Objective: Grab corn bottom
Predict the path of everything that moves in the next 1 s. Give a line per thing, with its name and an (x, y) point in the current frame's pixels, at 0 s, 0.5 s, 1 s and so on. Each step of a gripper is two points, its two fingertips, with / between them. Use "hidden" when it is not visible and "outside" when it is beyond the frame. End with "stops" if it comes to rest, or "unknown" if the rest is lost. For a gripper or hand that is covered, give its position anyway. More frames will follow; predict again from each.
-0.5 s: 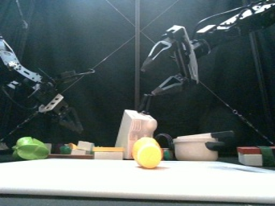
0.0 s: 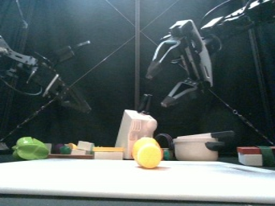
left gripper: (88, 113)/(91, 110) (82, 101)/(84, 98) (81, 102)/(84, 99)
right gripper: (148, 78)/(162, 105) (135, 123)/(169, 145) (141, 150)/(176, 160)

